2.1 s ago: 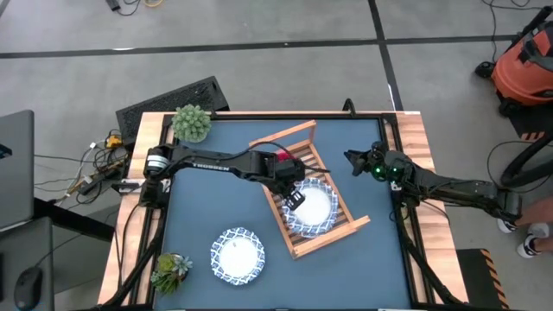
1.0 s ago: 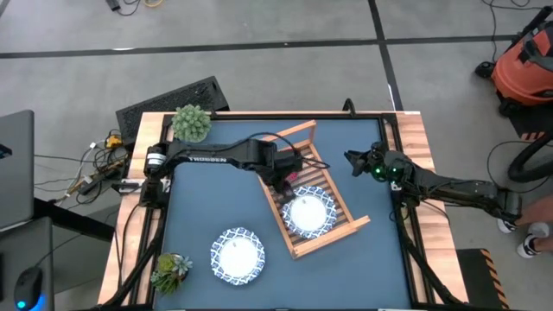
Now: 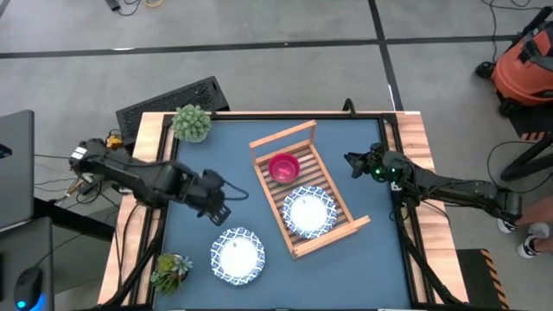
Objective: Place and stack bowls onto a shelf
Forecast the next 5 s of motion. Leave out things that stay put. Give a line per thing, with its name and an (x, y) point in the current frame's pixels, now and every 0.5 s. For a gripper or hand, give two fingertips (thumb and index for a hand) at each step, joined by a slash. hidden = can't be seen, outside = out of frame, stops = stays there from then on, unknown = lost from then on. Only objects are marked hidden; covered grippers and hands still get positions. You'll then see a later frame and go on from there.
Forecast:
blue patterned white bowl: (238, 256) (238, 256) (238, 256) (252, 232) (265, 209) (280, 192) (298, 199) (308, 204) stops
robot's left gripper: (215, 201)/(221, 207) (221, 229)/(226, 234) (220, 239)/(225, 244) (221, 247)/(222, 247) (235, 220)/(235, 220) (263, 188)/(263, 188) (292, 196)/(292, 196) (292, 193)/(294, 195) (289, 187)/(296, 192) (278, 179)/(284, 184) (287, 187)/(288, 187)

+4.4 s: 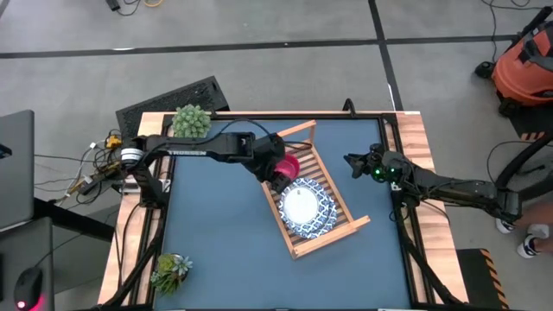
human hand on the right: outside outside outside outside outside (524, 92)/(529, 101) (518, 134)/(517, 146) outside outside outside outside
robot's left gripper: (278, 183)/(285, 188) (288, 186)/(288, 187) (286, 191)/(286, 191) (286, 196)/(286, 196) (271, 158)/(271, 158) (233, 162)/(233, 162) (215, 176)/(215, 176) (214, 187)/(214, 187) (217, 180)/(217, 180) (216, 174)/(216, 174) (216, 174)/(216, 174)
robot's right gripper: (344, 157)/(348, 155) (344, 158)/(348, 156) (344, 158)/(348, 156) (344, 158)/(348, 156) (346, 144)/(348, 140) (359, 151)/(358, 143) (358, 162)/(356, 154) (355, 165)/(354, 157) (350, 171)/(349, 164) stops

